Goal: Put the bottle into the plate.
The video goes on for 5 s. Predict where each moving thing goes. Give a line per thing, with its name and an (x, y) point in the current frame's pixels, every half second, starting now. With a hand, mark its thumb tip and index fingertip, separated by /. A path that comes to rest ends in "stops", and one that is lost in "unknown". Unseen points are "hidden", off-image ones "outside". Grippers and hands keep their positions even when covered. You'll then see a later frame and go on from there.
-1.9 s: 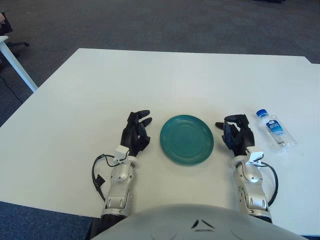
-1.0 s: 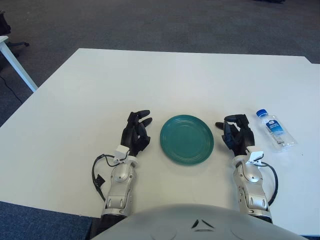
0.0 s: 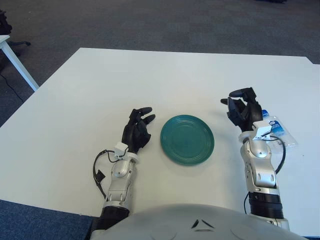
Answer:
left robot hand: (142, 120)/(151, 109) (142, 119)/(151, 108) (141, 118)/(151, 107) (140, 116)/(151, 105) (140, 116)/(151, 104) (138, 116)/(150, 104) (134, 116)/(146, 104) (132, 115)/(144, 103) (129, 114)/(141, 102) (127, 113)/(140, 101) (124, 114)/(137, 101)
right robot hand: (229, 98)/(230, 95) (224, 98)/(234, 86) (230, 99)/(245, 78) (238, 103)/(252, 78) (244, 106)/(258, 80) (250, 106)/(265, 82) (255, 108)/(272, 84) (260, 111)/(277, 87) (264, 114)/(282, 90) (262, 118)/(281, 95) (257, 122)/(277, 100)

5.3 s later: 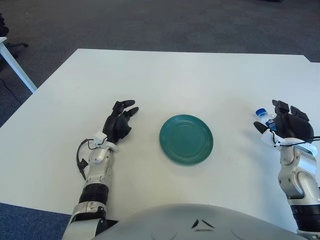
clear plastic bottle with blue cap: (277, 131) (277, 131) (277, 131) (278, 131) (282, 130) (286, 131) (289, 131) (291, 131) (290, 130) (288, 129) (287, 129)
right robot hand: (254, 123)/(273, 101) (255, 120)/(276, 104) (255, 118)/(278, 106) (260, 118)/(285, 109) (264, 121)/(290, 114) (267, 123)/(294, 117) (270, 125)/(297, 119) (271, 126)/(298, 121) (271, 125)/(296, 122) stops

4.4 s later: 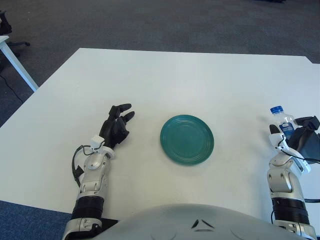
clear plastic bottle with blue cap: (289, 129) (288, 129) (287, 128) (288, 125) (291, 115) (285, 108) (258, 104) (235, 104) (209, 106) (197, 111) (191, 118)
left robot hand: (120, 118)/(131, 106) (120, 118)/(131, 106) (120, 118)/(131, 106) (120, 118)/(131, 106) (120, 118)/(131, 106) (121, 119)/(132, 106) (122, 120)/(133, 107) (124, 121)/(135, 108) (127, 123)/(137, 109) (131, 124)/(141, 111) (132, 124)/(142, 111)
right robot hand: (271, 125)/(295, 121) (272, 126)/(294, 120) (272, 127)/(294, 120) (272, 124)/(294, 115) (275, 115)/(297, 104) (268, 108)/(289, 94) (242, 106)/(259, 91) (222, 107)/(234, 91) (198, 112)/(206, 94) (187, 118)/(192, 99) (181, 125)/(186, 105)

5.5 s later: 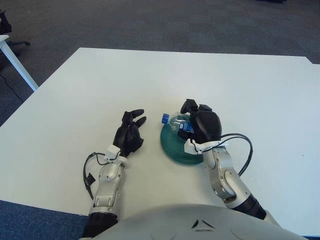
clear plastic bottle with blue cap: (187, 125) (188, 133) (188, 137) (188, 139) (188, 140) (189, 140) stops
right robot hand: (178, 133)/(182, 112) (181, 142)/(182, 119) (181, 146)/(181, 124) (181, 149)/(182, 126) (181, 150)/(182, 126) (183, 152)/(184, 124) (184, 151)/(185, 117) (185, 146)/(187, 111) (192, 131)/(195, 103) (209, 112)/(208, 94) (229, 105)/(224, 94)

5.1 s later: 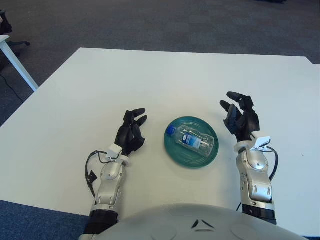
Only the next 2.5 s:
left robot hand: (135, 124)/(146, 110) (133, 124)/(143, 109) (129, 123)/(139, 109) (127, 123)/(138, 109) stops
right robot hand: (233, 104)/(227, 94) (238, 112)/(234, 103) (243, 118)/(238, 109) (239, 121)/(235, 113) stops

